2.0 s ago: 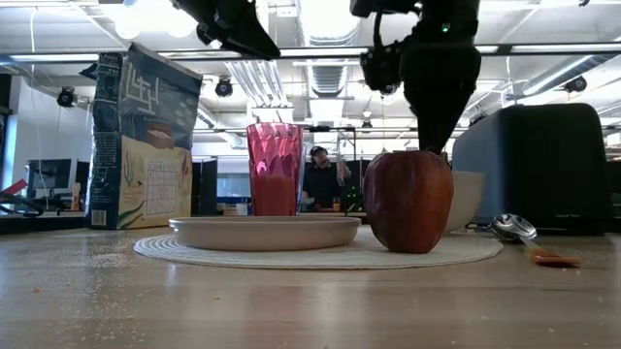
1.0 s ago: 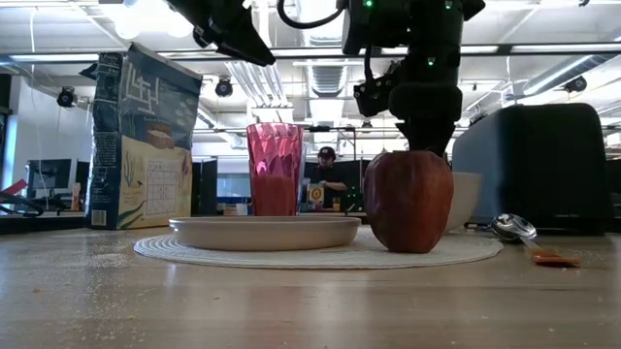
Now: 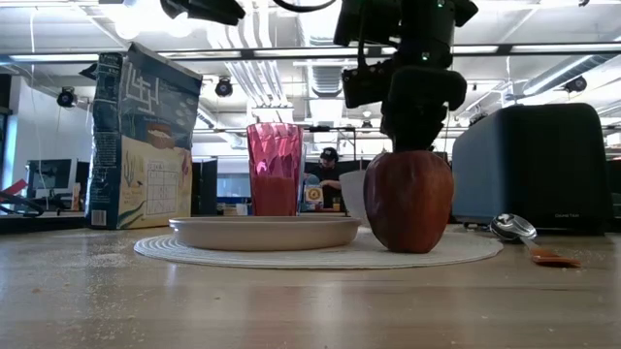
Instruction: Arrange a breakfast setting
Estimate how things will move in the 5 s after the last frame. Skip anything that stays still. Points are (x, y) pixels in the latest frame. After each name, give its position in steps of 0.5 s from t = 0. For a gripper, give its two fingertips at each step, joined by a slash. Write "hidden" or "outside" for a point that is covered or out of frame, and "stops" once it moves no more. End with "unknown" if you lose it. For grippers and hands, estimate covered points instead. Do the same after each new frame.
white bowl: (391, 199) (375, 197) stops
black toaster: (533, 169) (533, 169) (533, 169) (533, 169) (533, 169) (533, 169) (534, 169) (543, 168) (549, 168) stops
robot's left gripper: (237, 23)/(243, 17) (229, 17)/(234, 10) (228, 19)/(232, 13) (221, 17)/(226, 10) (219, 15)/(223, 8) stops
robot's right gripper: (402, 186)/(402, 187) (393, 182)/(393, 182) (387, 154)/(383, 157) (407, 114)/(401, 122) (403, 97)/(399, 105) (438, 95)/(432, 104) (445, 104)/(440, 113) (456, 119)/(450, 126) (463, 131)/(457, 138) (464, 134)/(458, 141) (470, 104)/(463, 112)

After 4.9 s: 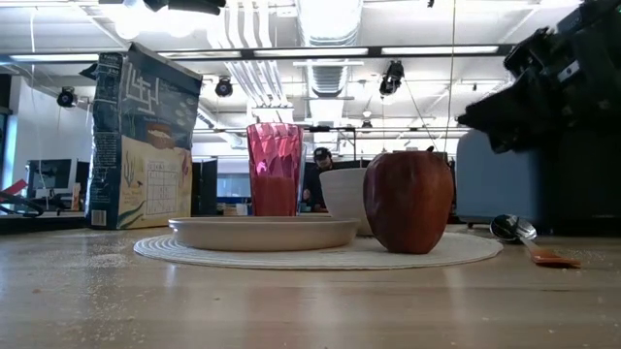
robot's left gripper: (219, 13)/(223, 5) (219, 13)/(223, 5) (218, 13)/(223, 5) (218, 13)/(223, 5) (221, 16)/(226, 9) (236, 36)/(241, 30) (198, 46)/(201, 29) (172, 48)/(170, 32) (168, 91)/(166, 79) (165, 102)/(163, 91) (165, 100)/(164, 89)
robot's right gripper: (466, 115)/(460, 123) (480, 55)/(473, 65) (509, 9)/(497, 22) outside/(504, 12) (511, 8)/(499, 21) (511, 11)/(498, 24) stops

